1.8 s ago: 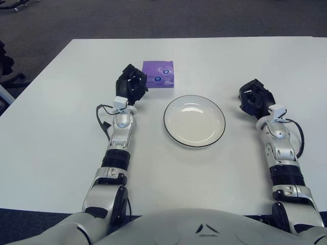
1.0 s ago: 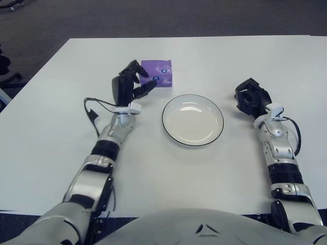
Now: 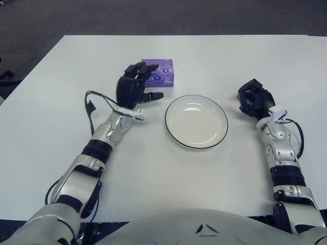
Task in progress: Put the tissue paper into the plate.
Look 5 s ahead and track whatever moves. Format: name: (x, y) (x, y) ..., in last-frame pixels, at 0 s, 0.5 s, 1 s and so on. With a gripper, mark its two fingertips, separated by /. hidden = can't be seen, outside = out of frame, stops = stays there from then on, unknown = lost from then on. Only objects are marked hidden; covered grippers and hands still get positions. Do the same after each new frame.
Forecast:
purple tissue pack: (157, 72) (157, 72) (157, 72) (157, 72) (157, 72) (157, 72) (157, 72) (157, 72) (154, 73) (151, 74) (150, 75)
left gripper: (163, 95)/(158, 66) (168, 88)/(166, 49) (168, 82)/(168, 41) (167, 75)/(169, 34) (168, 79)/(172, 42) (172, 80)/(176, 48) (172, 83)/(174, 55) (172, 83)/(172, 57) (169, 83)/(168, 57) (166, 84)/(165, 61) (165, 83)/(163, 62)

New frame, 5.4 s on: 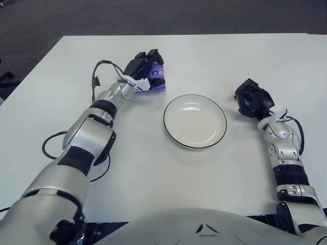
purple tissue pack: (150, 75) (157, 58) (175, 65) (193, 72) (211, 80) (203, 94) (197, 105) (193, 107) (189, 109) stops
left gripper: (165, 81)/(162, 63) (171, 73)/(171, 49) (182, 86)/(189, 61) (194, 98)/(207, 73) (205, 111)/(226, 85) (197, 121)/(219, 99) (191, 128)/(213, 110) (188, 128)/(217, 107) (185, 126)/(226, 100) (186, 121)/(227, 83) (182, 111)/(214, 63)

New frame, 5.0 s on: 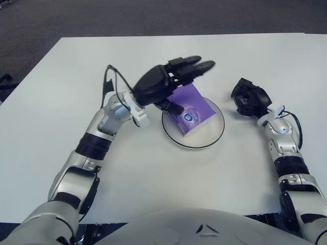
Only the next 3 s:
left gripper: (182, 111)/(214, 63) (166, 96)/(190, 48) (152, 85)/(166, 52) (132, 79)/(138, 64) (113, 71)/(118, 63) (112, 69)/(116, 63) (121, 70)/(125, 64)
right gripper: (236, 95)/(232, 95) (236, 95)/(232, 95) (235, 96)/(232, 95) (235, 96)/(232, 95) (240, 93)/(238, 94) (243, 89)/(241, 90) (246, 80)/(241, 81)

